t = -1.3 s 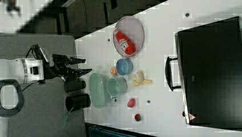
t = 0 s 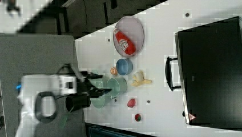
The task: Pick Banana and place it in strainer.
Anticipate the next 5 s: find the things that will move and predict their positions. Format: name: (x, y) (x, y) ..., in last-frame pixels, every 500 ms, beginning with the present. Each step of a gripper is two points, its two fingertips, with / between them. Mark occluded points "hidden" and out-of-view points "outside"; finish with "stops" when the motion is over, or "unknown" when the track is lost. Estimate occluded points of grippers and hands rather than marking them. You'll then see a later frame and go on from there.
peeled toy banana: (140, 79) (140, 79) (140, 79) (137, 82) (133, 86) (123, 90) (102, 94) (80, 98) (77, 99) (94, 97) (102, 95)
black robot gripper: (103, 76)/(112, 90) (118, 76)/(127, 88) (133, 76)/(143, 86) (136, 77)/(144, 85) (135, 79)/(140, 84) (126, 81)/(129, 85) (104, 86)/(107, 90) (82, 91)/(85, 94) (74, 93)/(77, 97) (80, 92)/(84, 101) (81, 85)/(86, 102)

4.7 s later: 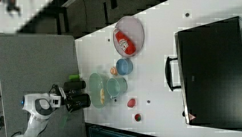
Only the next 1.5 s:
black robot gripper: (83, 92)/(87, 103) (79, 82)/(84, 101) (74, 76)/(80, 100) (70, 71)/(76, 99)

